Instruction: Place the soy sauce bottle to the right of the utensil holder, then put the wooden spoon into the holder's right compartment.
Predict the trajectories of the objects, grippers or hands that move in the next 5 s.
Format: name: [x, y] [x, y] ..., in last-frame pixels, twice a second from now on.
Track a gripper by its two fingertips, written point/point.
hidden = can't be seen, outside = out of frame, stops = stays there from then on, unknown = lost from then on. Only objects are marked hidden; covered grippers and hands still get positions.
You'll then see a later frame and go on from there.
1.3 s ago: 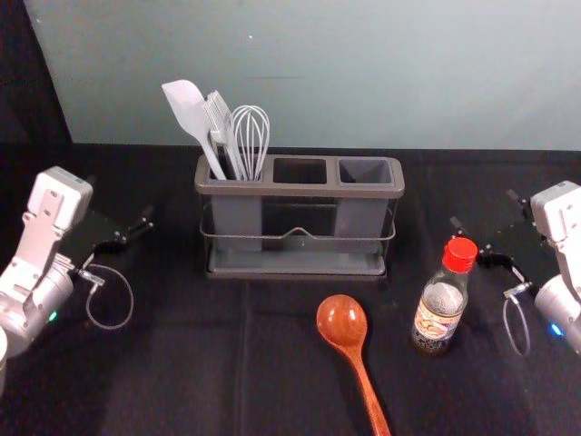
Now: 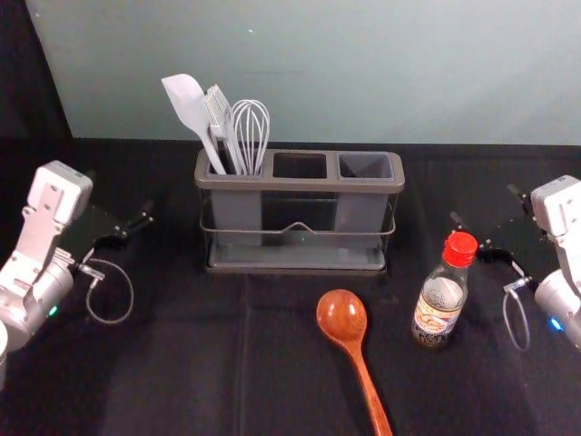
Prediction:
robot's right gripper: [454, 222]/[507, 195] [454, 222]/[507, 195] [454, 222]/[507, 195] [465, 223]/[520, 196] [504, 249]/[564, 220] [537, 294]/outside [482, 302]/[533, 265] [431, 272]/[479, 237] [416, 262]/[464, 227] [421, 257]/[458, 231] [438, 248]/[456, 235]

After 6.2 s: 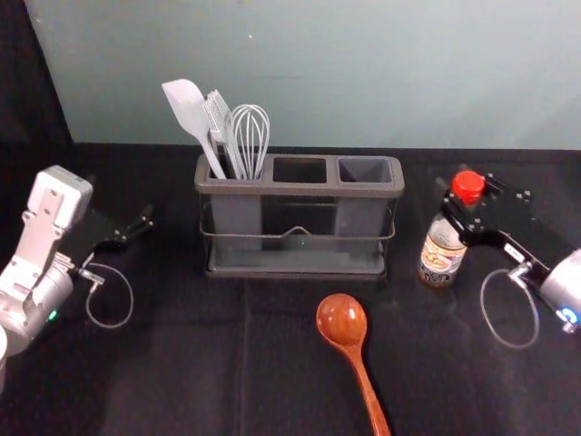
soy sauce bottle with red cap: [449, 232] [437, 219] [430, 213] [426, 213] [423, 212] stops
robot's right gripper: [439, 186]/[458, 175] [425, 172]/[444, 163] [417, 166]/[435, 157] [412, 169]/[431, 159] [412, 167]/[431, 157] [408, 159]/[451, 138] [422, 178]/[474, 148] [397, 279]/[442, 235] [386, 322]/[425, 274] [386, 323]/[425, 275] [374, 334]/[414, 288]

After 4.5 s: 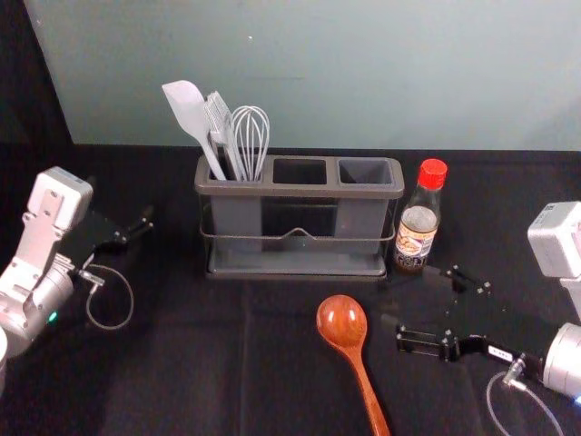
robot's right gripper: [386, 323]/[425, 275] [374, 334]/[414, 288] [349, 346]/[393, 305] [330, 350]/[375, 312] [321, 348]/[366, 314] [320, 346]/[366, 312] [319, 342]/[364, 309] [318, 339]/[363, 306] [313, 337]/[358, 305] [313, 335]/[358, 303] [317, 336]/[360, 306]

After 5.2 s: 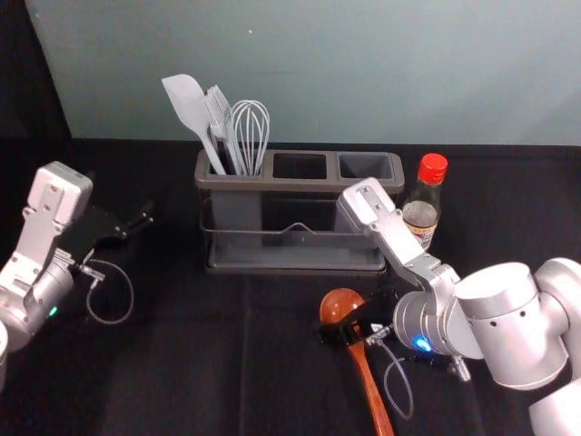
wooden spoon: [358, 354] [369, 354] [415, 358] [447, 339] [455, 303] [460, 276] [465, 255] [469, 234] [461, 132] [437, 64] [400, 54]
robot's right gripper: [321, 334]/[359, 307] [330, 331]/[368, 302] [376, 348]/[412, 313] [402, 313]/[441, 273] [413, 255]/[463, 213] [419, 243]/[471, 203] [418, 244]/[470, 203] [428, 203]/[487, 161] [455, 59]/[540, 7] [398, 27]/outside [368, 16]/outside

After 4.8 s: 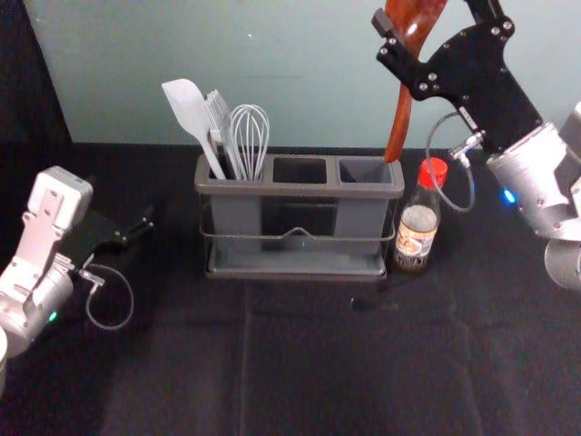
wooden spoon: [409, 53] [388, 57] [377, 74] [374, 93] [375, 120] [371, 153] [372, 173] [366, 193] [357, 196] stops
robot's right gripper: [378, 17]/outside [355, 24]/outside [344, 42]/[401, 1] [342, 62]/[397, 23] [343, 90]/[396, 52] [342, 118]/[392, 82] [339, 136]/[388, 100] [339, 129]/[400, 87] [377, 116]/[448, 74] [499, 156]/[579, 127] [508, 204]/[577, 177]

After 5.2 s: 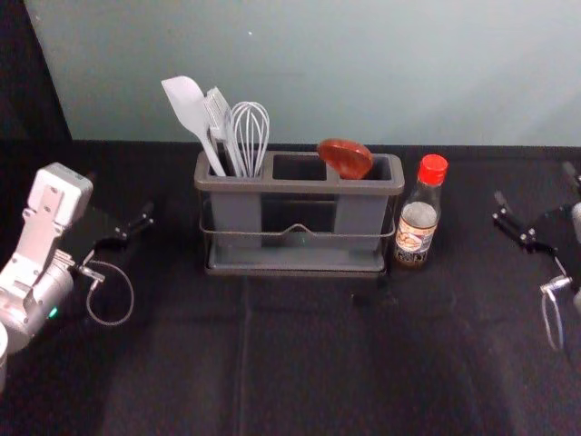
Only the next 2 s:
robot's right gripper: [499, 201]/[563, 172] [471, 185]/[527, 151] [456, 190]/[510, 159] [457, 197]/[512, 169] [457, 196]/[512, 168]

